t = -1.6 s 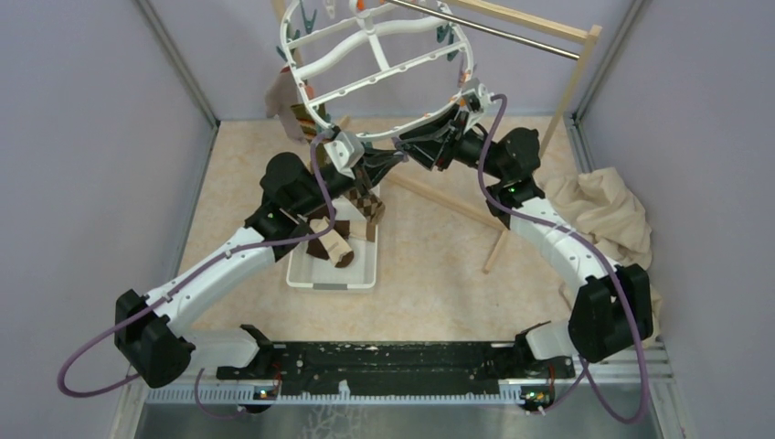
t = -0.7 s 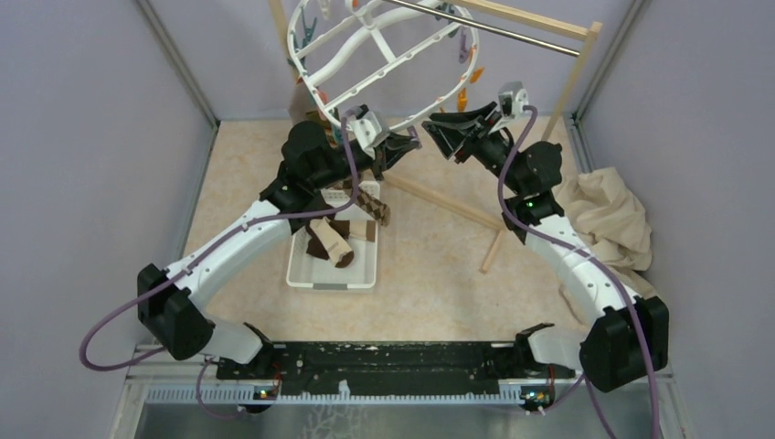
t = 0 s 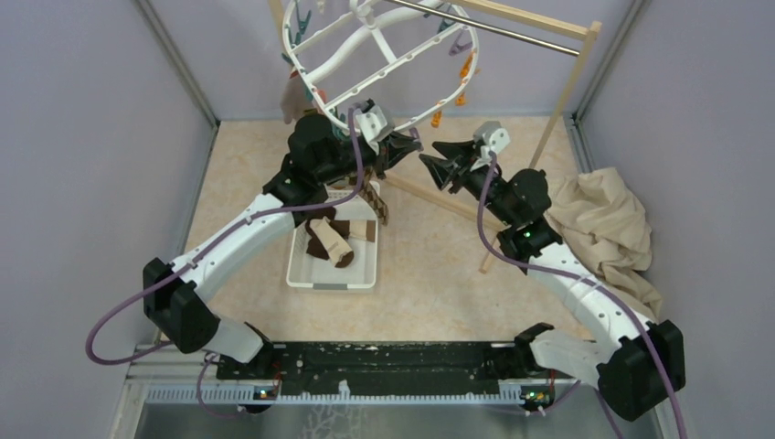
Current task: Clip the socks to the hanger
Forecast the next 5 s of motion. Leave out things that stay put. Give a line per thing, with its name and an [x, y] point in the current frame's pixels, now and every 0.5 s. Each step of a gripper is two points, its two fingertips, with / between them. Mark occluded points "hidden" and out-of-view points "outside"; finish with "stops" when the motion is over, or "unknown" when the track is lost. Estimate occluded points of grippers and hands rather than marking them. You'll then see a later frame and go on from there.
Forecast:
robot's left gripper: [418, 142]/[418, 142] [420, 143]/[420, 143] [414, 133]/[421, 145] [387, 132]/[411, 159] [378, 118]/[398, 137] [390, 116]/[402, 131] [381, 132]/[401, 154] [373, 152]/[395, 166] [379, 165]/[398, 178] [403, 147]/[423, 159] [396, 135]/[415, 148]
robot's right gripper: [421, 152]/[433, 142] [410, 149]/[425, 137] [409, 145]/[413, 142] [413, 139]/[417, 136] [415, 150]/[418, 146] [412, 152]/[415, 148] [408, 155]/[411, 151] [412, 149]/[415, 146] [414, 146]/[417, 143] stops

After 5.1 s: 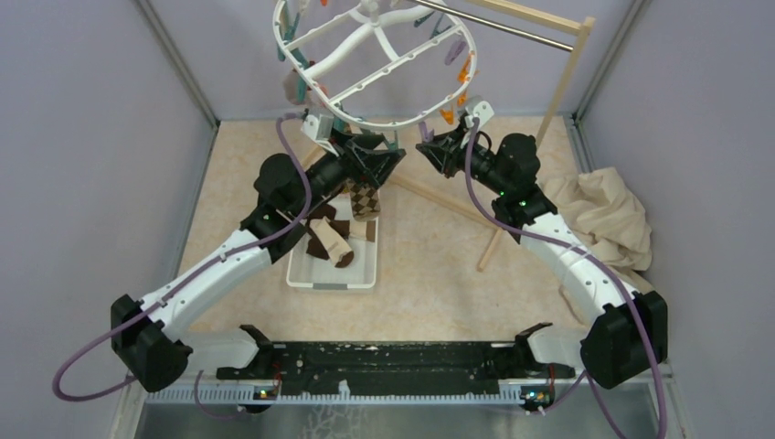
white round clip hanger: [374, 49] [374, 49] [376, 49] [384, 48] [383, 47] [393, 43] [382, 44] [382, 46] [386, 47] [395, 46] [404, 52]
robot's left gripper: [384, 137]/[404, 150] [404, 149]/[419, 161] [416, 126]/[435, 137] [416, 134]/[434, 145] [410, 132]/[429, 143] [419, 126]/[437, 140] [422, 124]/[437, 137] [415, 122]/[429, 132] [417, 118]/[431, 126] [425, 127]/[439, 140] [430, 135]/[430, 135]

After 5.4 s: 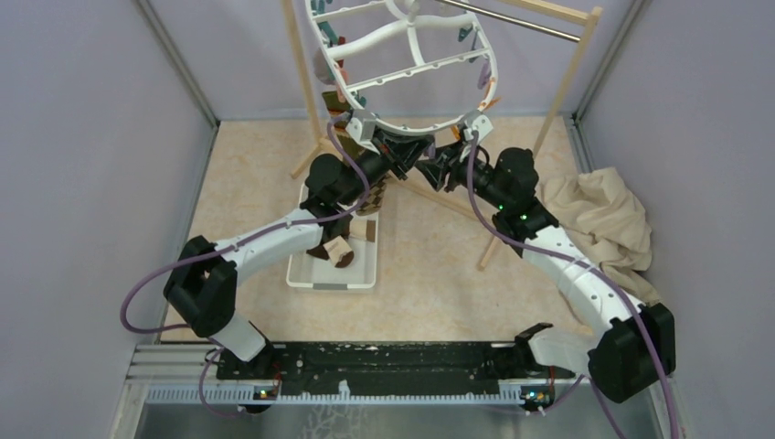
white round clip hanger: [403, 53] [397, 52] [390, 54] [378, 55] [368, 54] stops
cream and brown striped sock: [344, 238] [344, 238] [344, 238] [344, 238] [344, 238] [344, 238] [343, 239] [344, 239] [351, 234] [378, 251] [399, 246]
purple clip: [430, 148] [426, 149] [420, 152] [410, 152] [402, 150] stops
brown argyle sock: [372, 184] [373, 188] [369, 190] [358, 196] [355, 194] [356, 187] [350, 186] [352, 185] [360, 187] stops
robot's left gripper: [431, 134]/[431, 134] [426, 134]/[426, 134] [419, 135]/[419, 135] [405, 136]/[405, 136] stops
robot's right gripper: [414, 161]/[425, 152] [455, 175]/[473, 170] [391, 249]/[405, 238] [363, 250]/[373, 239] [342, 246]/[351, 235] [336, 247]/[345, 236] [330, 242]/[338, 233] [336, 241]/[337, 241] [348, 221]/[348, 220] [383, 241]/[384, 241] [409, 236]/[410, 235]

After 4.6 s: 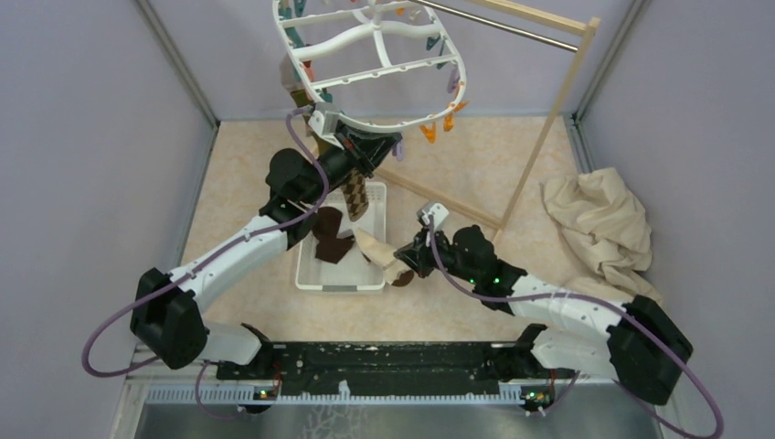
cream and brown striped sock: [385, 257] [403, 243] [416, 250] [428, 262] [433, 263] [434, 262] [435, 261] [440, 257] [432, 236] [424, 215] [418, 197]
robot's right gripper: [394, 252]/[395, 251] [416, 223]/[417, 223] [452, 219]/[461, 218] [428, 238]/[449, 232] [401, 267]/[419, 256] [400, 270]/[418, 259] [412, 264]/[413, 264] [421, 253]/[422, 252] [423, 228]/[424, 228] [417, 171]/[418, 171] [415, 159]/[416, 159]

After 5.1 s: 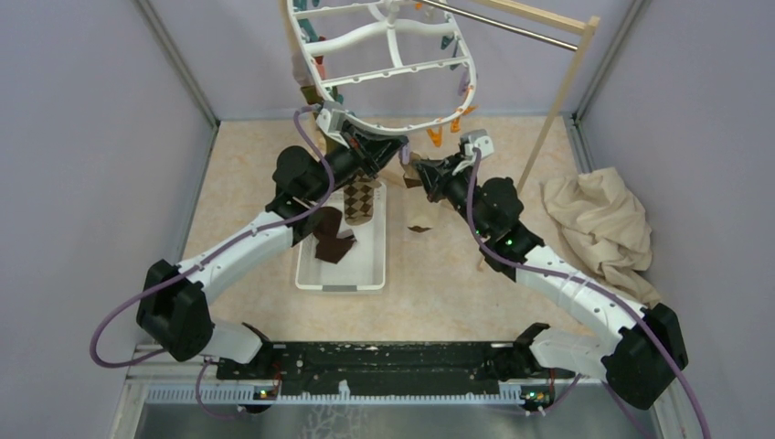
white round clip hanger: [383, 52] [385, 49] [385, 49] [385, 49] [385, 49] [386, 49] [389, 48] [399, 45] [406, 42] [395, 44] [387, 46]
cream and brown striped sock: [418, 195] [414, 194] [412, 192] [411, 191] [411, 189] [411, 186] [410, 184] [410, 183] [414, 181] [419, 176] [415, 174]
purple clip: [404, 152] [407, 147] [407, 147] [407, 147] [407, 147] [408, 148] [408, 148] [410, 141] [412, 133] stops
robot's left gripper: [406, 137]/[406, 137] [407, 130]/[407, 130] [409, 131]/[409, 131] [409, 131]/[409, 131] [409, 132]/[409, 132] [409, 132]/[409, 132] [409, 131]/[410, 132] [408, 131]/[414, 136] [408, 135]/[418, 143] [406, 134]/[417, 142] [394, 148]/[407, 156]
robot's right gripper: [415, 160]/[416, 159] [420, 172]/[421, 172] [417, 170]/[418, 169] [415, 161]/[416, 160] [414, 159]/[415, 158] [415, 156]/[416, 155] [414, 154]/[415, 153] [413, 154]/[414, 154] [411, 150]/[415, 147] [402, 156]/[424, 145] [436, 144]/[462, 137]

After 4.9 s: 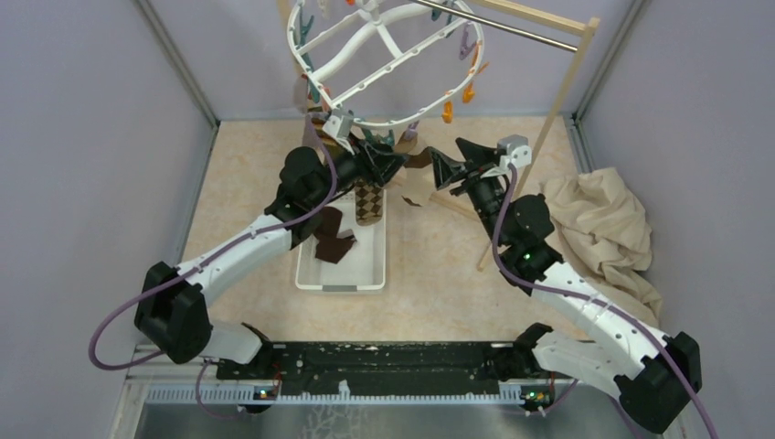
cream and brown striped sock: [415, 173] [415, 180] [404, 178] [401, 179] [400, 183] [396, 184] [402, 180] [401, 182] [403, 173] [406, 165] [406, 161]
purple clip: [409, 133] [404, 133] [392, 135] [386, 137] [383, 137] [383, 137] [390, 136] [392, 136] [394, 135] stops
brown argyle sock: [369, 193] [366, 186] [353, 190] [353, 180] [345, 189] [352, 183] [349, 185] [351, 177] [351, 170] [354, 165] [356, 164]
robot's left gripper: [395, 147]/[408, 154] [378, 148]/[393, 155] [362, 151]/[379, 156] [343, 147]/[361, 151] [350, 149]/[368, 154] [366, 151]/[377, 164] [428, 162]/[437, 179] [425, 144]/[443, 163] [422, 136]/[445, 154] [422, 121]/[447, 137] [430, 113]/[454, 128]
robot's right gripper: [432, 145]/[457, 137] [439, 147]/[462, 144] [448, 100]/[470, 99] [429, 116]/[452, 110] [431, 134]/[452, 123] [440, 129]/[459, 120] [456, 122]/[474, 116] [483, 127]/[502, 121] stops

